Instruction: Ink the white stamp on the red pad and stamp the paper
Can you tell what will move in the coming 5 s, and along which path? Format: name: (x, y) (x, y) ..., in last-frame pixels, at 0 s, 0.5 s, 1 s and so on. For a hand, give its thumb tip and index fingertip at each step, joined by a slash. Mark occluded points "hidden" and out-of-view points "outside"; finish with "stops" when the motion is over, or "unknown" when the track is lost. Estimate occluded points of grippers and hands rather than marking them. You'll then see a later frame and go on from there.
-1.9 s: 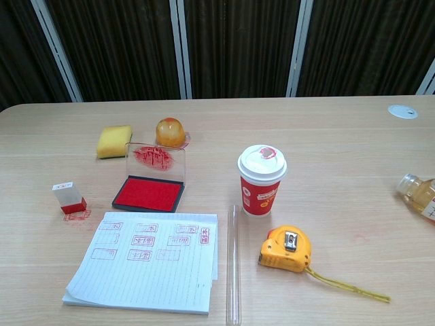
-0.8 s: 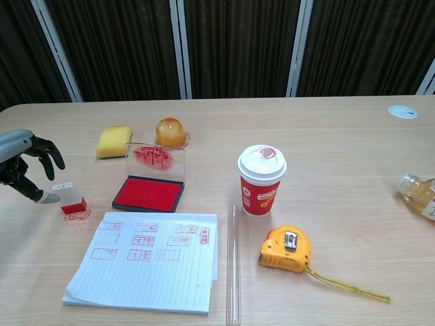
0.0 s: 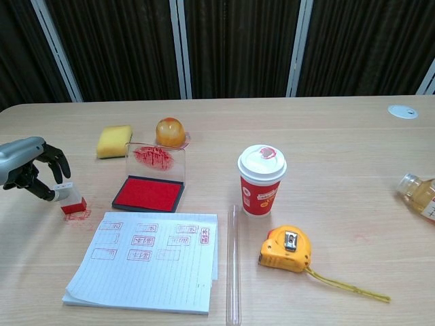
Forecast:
white stamp with red base: (69, 198) (69, 198) (69, 198) (74, 189) (118, 173) (136, 179) (143, 186) (146, 188) (146, 188) (144, 186) (146, 177)
five-fingered robot hand: (67, 194)/(69, 177) (71, 194)/(73, 179) (70, 194)/(69, 183) (75, 184)/(72, 174) (117, 170)/(122, 159) (137, 178)/(142, 166) (144, 185)/(148, 174) (148, 188)/(151, 176) (148, 190)/(151, 176) (146, 189)/(150, 175) (146, 179)/(150, 165)

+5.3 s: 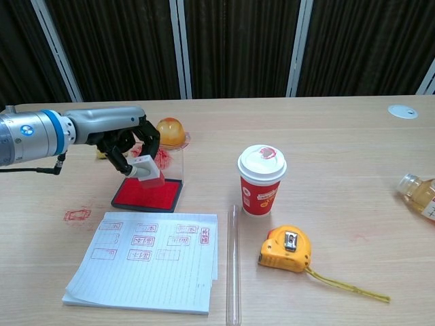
white stamp with red base: (148, 171) (148, 208) (171, 237) (186, 241) (189, 241) (188, 244) (188, 244) (188, 244) (188, 235) (170, 203) (119, 178)
five-fingered robot hand: (146, 173)/(151, 159) (147, 211)/(154, 195) (171, 240)/(176, 223) (187, 243)/(192, 227) (190, 244)/(194, 228) (190, 248)/(194, 231) (190, 250)/(193, 232) (190, 251)/(193, 232) (190, 242)/(194, 222) (171, 208)/(175, 189) (121, 182)/(124, 165)

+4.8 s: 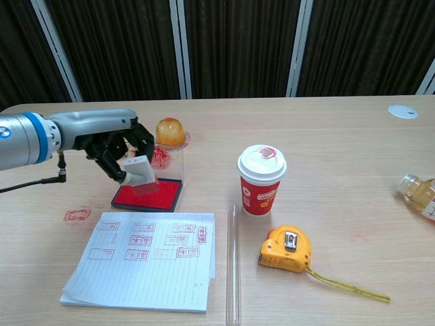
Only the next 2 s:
white stamp with red base: (141, 175) (86, 183) (75, 194) (78, 199) (78, 199)
five-fingered robot hand: (143, 179)/(147, 162) (88, 186)/(91, 170) (76, 197)/(80, 182) (75, 201)/(85, 186) (74, 202)/(88, 186)

